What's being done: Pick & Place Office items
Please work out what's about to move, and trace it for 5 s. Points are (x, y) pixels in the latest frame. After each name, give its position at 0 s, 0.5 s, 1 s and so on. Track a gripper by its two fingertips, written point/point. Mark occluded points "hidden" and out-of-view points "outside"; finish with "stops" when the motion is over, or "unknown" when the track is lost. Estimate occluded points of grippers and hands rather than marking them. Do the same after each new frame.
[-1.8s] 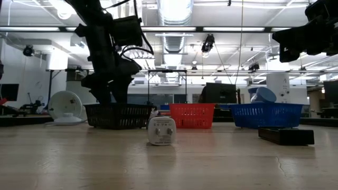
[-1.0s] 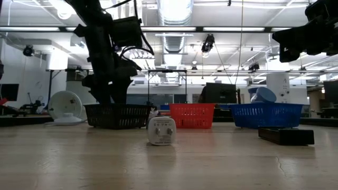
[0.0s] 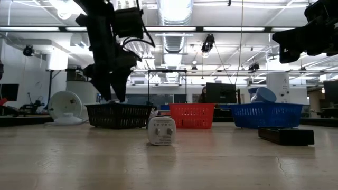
robot's left gripper: (113, 99)/(124, 98) (108, 112)/(120, 114) (111, 110)/(125, 111) (113, 96)/(123, 100) (118, 31)/(118, 21) outside (89, 18)/(89, 18) (80, 29)/(80, 29) (81, 38)/(81, 38) (81, 41)/(81, 41) (104, 17)/(104, 17)

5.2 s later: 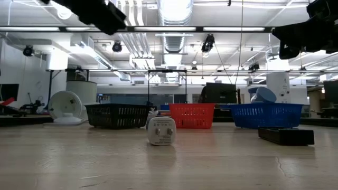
white power adapter: (162, 131) (162, 131) (162, 131) (162, 131) (162, 131) hidden hidden hidden hidden (77, 25) (78, 30)
robot's left gripper: (126, 22)/(125, 21) (185, 19)/(170, 12) (180, 83)/(146, 87) (186, 113)/(148, 121) (182, 134)/(148, 142) (172, 136)/(151, 140) (150, 33)/(132, 33) outside (85, 18)/(81, 11) (85, 33)/(81, 27) (85, 38)/(82, 32)
robot's right gripper: (274, 31)/(273, 32) (274, 35)/(273, 36) (274, 38)/(273, 38) stops

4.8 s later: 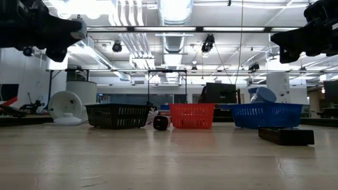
white power adapter: (78, 29) (78, 31) (124, 34) (171, 36) (200, 81) (195, 102) (190, 111) (187, 117) (186, 120) stops
robot's left gripper: (85, 37)/(82, 31) (86, 40)/(83, 34) (104, 21)/(105, 17) (172, 39)/(174, 36) (196, 81)/(198, 81) (192, 101)/(193, 102) (191, 108)/(192, 110) (188, 110)/(192, 113) (188, 97)/(191, 99) (159, 22)/(159, 20) (120, 2)/(120, 2)

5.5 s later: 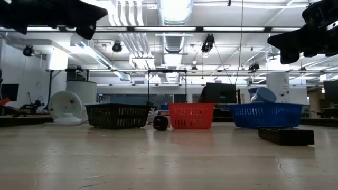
robot's left gripper: (106, 7)/(106, 7) (98, 23)/(98, 23) (95, 36)/(95, 36) (95, 39)/(95, 39) (95, 48)/(95, 47) (98, 43)/(98, 43) (98, 38)/(98, 38) (98, 32)/(98, 32) stops
robot's right gripper: (269, 40)/(268, 41) (269, 41)/(268, 42) (269, 41)/(268, 41) (269, 41)/(268, 41) (269, 41)/(268, 42) (269, 41)/(268, 42) (261, 45)/(261, 46) (263, 42)/(262, 43) (259, 35)/(259, 36) (241, 25)/(241, 27) (233, 23)/(231, 28)

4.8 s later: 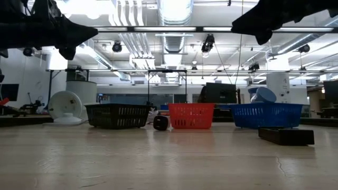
robot's right gripper: (233, 25)/(231, 30) (238, 26)/(235, 30) (239, 40)/(236, 45) (239, 35)/(234, 42) (232, 32)/(228, 40) (242, 26)/(231, 41) (287, 52)/(267, 68) (301, 85)/(267, 98) (301, 117)/(267, 117) (302, 132)/(267, 130) (301, 147)/(269, 140)

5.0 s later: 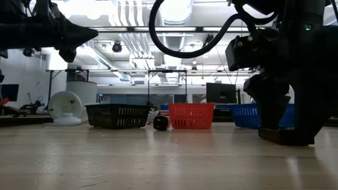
black rectangular box: (285, 136) (283, 135) (278, 108) (265, 77) (254, 49) (245, 10) (264, 8) (278, 8) (288, 7) (296, 13) (294, 15)
robot's right gripper: (301, 147)/(269, 140) (296, 148)/(273, 142) (295, 121)/(269, 121) (265, 67)/(240, 81) (272, 54)/(240, 72) outside outside/(247, 19) (293, 12)/(261, 37) outside/(267, 15) (305, 4)/(274, 24) (301, 7)/(272, 28)

